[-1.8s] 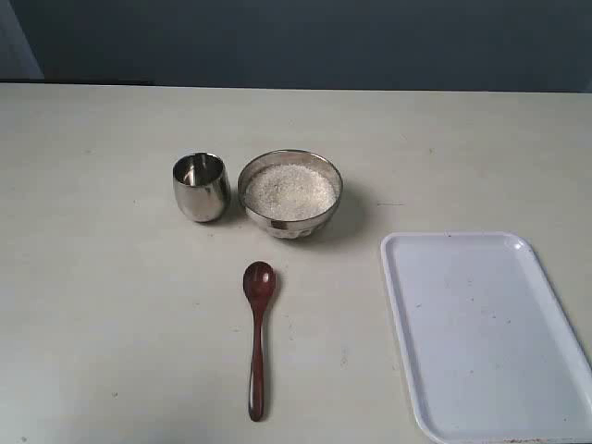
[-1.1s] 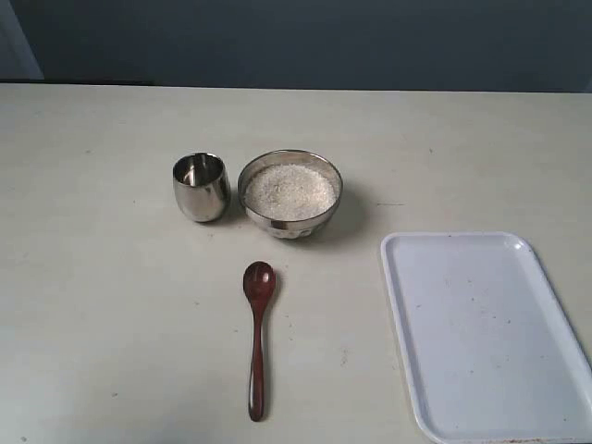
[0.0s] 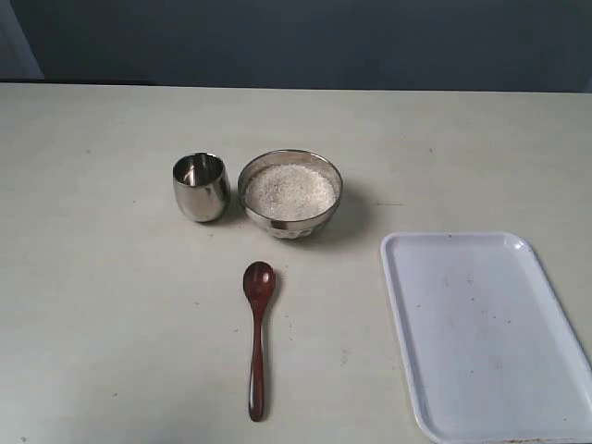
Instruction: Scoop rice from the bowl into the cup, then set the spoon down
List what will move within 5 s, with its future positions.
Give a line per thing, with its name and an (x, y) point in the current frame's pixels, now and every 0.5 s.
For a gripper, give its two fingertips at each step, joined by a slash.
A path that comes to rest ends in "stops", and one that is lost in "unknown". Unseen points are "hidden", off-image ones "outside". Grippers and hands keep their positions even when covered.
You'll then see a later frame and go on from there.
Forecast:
dark red wooden spoon: (259, 335) (259, 335) (259, 335) (259, 335) (259, 335) (259, 335) (259, 335) (260, 335) (257, 333) (252, 329) (292, 253)
robot's right gripper: outside (343, 213)/(344, 213) (234, 322)/(277, 321) (223, 359)/(266, 362) (228, 371)/(269, 373) (232, 379)/(273, 383) (235, 383)/(276, 389) (239, 389)/(280, 394) (235, 396)/(276, 395) (251, 389)/(271, 385) (315, 303)/(331, 292)

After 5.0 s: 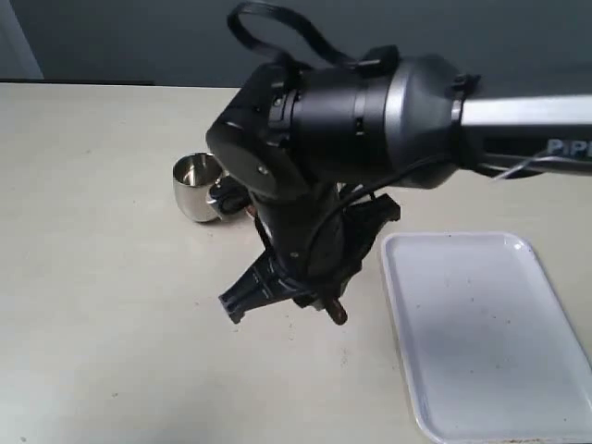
dark red wooden spoon: (292, 253) (366, 124) (371, 137) (344, 159) (327, 173) (319, 181) (317, 182) (304, 166) (310, 175) (309, 163) (305, 149)
robot's right gripper: (315, 303)/(331, 292) (413, 138)/(424, 123) (416, 151)/(415, 134) (413, 137)/(408, 122) (395, 135)/(388, 121) (392, 143)/(384, 130) (394, 159)/(386, 146) (356, 162)/(352, 147) (362, 192)/(360, 178) (364, 175)/(363, 161) (358, 159)/(357, 145)

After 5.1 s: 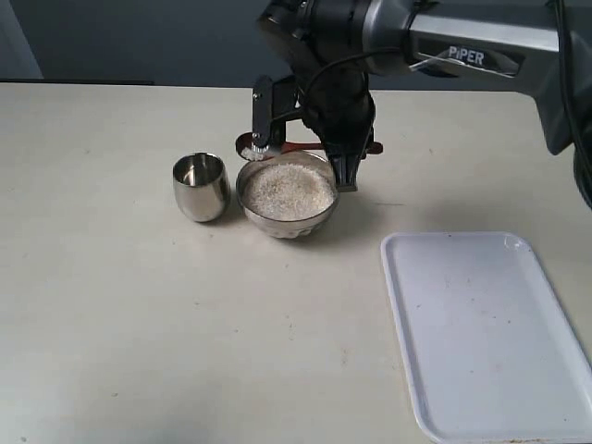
dark red wooden spoon: (304, 147) (304, 148) (303, 150) (302, 151) (294, 148) (273, 131) (272, 147) (270, 148) (269, 147) (269, 145) (266, 149)
robot's right gripper: (358, 159)/(357, 145) (358, 160)/(357, 146) (356, 162)/(355, 148) (355, 163)/(354, 149) (350, 168)/(350, 154) (325, 158)/(326, 144) (326, 168)/(327, 155) (326, 163)/(327, 149) (321, 163)/(322, 149) (322, 162)/(323, 148) (319, 166)/(319, 153)

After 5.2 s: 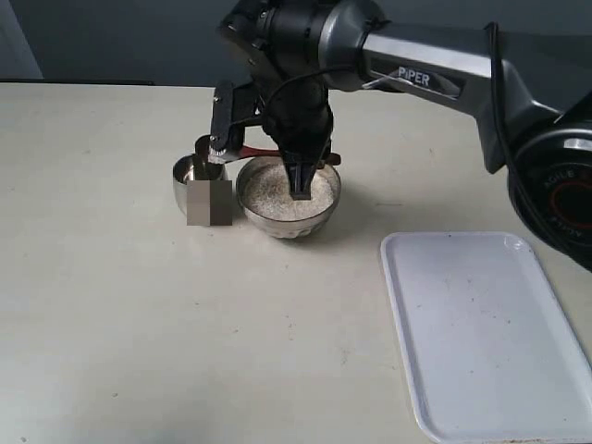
dark red wooden spoon: (263, 153) (253, 127) (252, 144) (238, 141) stops
robot's right gripper: (316, 168)/(316, 154) (307, 146)/(308, 131) (306, 160)/(307, 146) (289, 154)/(289, 140) (289, 147)/(289, 132) (289, 151)/(289, 136) (288, 151)/(289, 137) (285, 153)/(286, 138) (298, 163)/(299, 148) (293, 149)/(295, 134) (292, 161)/(293, 146)

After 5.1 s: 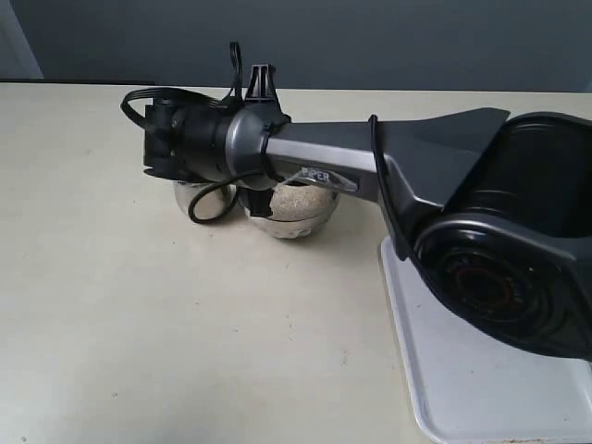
dark red wooden spoon: (237, 142) (236, 136) (237, 129) (233, 117) (227, 104) (232, 118) (235, 162) (269, 161) (323, 131) (380, 149) (423, 226)
robot's right gripper: (293, 155)/(293, 139) (292, 142)/(293, 126) (292, 134)/(292, 119) (285, 106)/(284, 90) (285, 112)/(286, 97) (298, 123)/(304, 108) (273, 201)/(282, 186) (274, 224)/(284, 209) (305, 182)/(320, 174) (381, 196)/(397, 193) (419, 286)/(438, 286)

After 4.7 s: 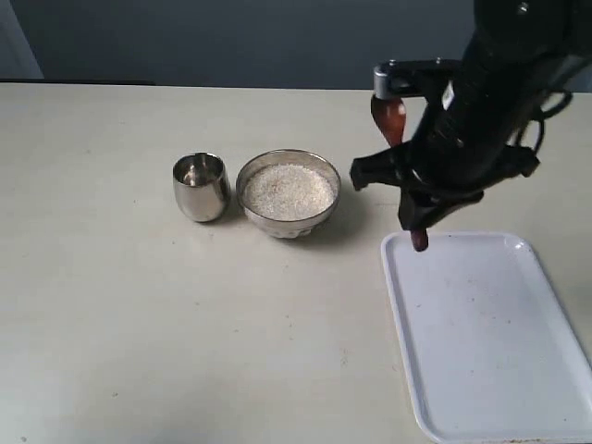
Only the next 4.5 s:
dark red wooden spoon: (403, 168) (436, 265) (450, 281) (455, 297) (449, 310) (446, 317) (446, 310) (448, 308) (451, 316) (454, 325)
robot's right gripper: (405, 228)/(423, 226) (427, 331)/(446, 332) (431, 337)/(450, 338) (450, 369)/(470, 371) (441, 376)/(460, 376) (442, 377)/(461, 377) (451, 372)/(470, 373) (439, 367)/(457, 369) (450, 385)/(469, 387) (451, 386)/(469, 387)

